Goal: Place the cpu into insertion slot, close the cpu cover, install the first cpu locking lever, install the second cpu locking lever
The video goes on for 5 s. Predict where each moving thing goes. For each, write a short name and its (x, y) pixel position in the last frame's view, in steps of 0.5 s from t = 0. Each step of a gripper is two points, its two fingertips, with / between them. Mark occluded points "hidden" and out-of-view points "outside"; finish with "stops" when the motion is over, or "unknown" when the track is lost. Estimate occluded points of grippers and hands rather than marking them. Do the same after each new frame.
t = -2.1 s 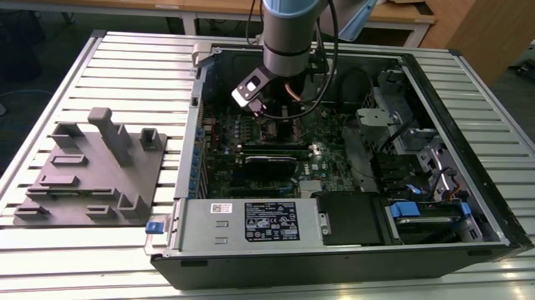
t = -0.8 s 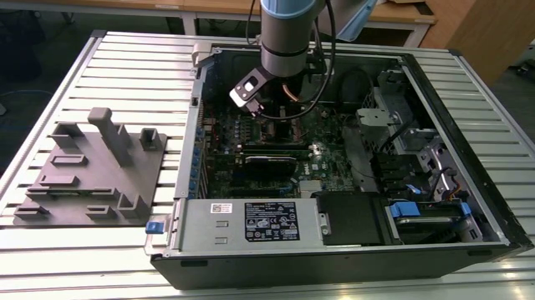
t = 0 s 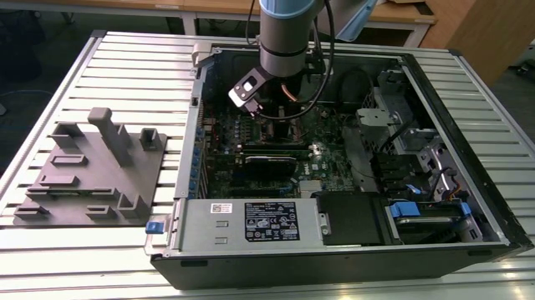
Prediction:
gripper: (278, 145)/(276, 123) (278, 145)/(276, 123) (278, 145)/(276, 123) (278, 145)/(276, 123) (278, 146)/(276, 124) (278, 146)/(276, 124) (278, 145)/(276, 123) (278, 143)/(276, 122) (278, 139)/(276, 124) (277, 136)/(276, 128) (277, 132)/(277, 132)

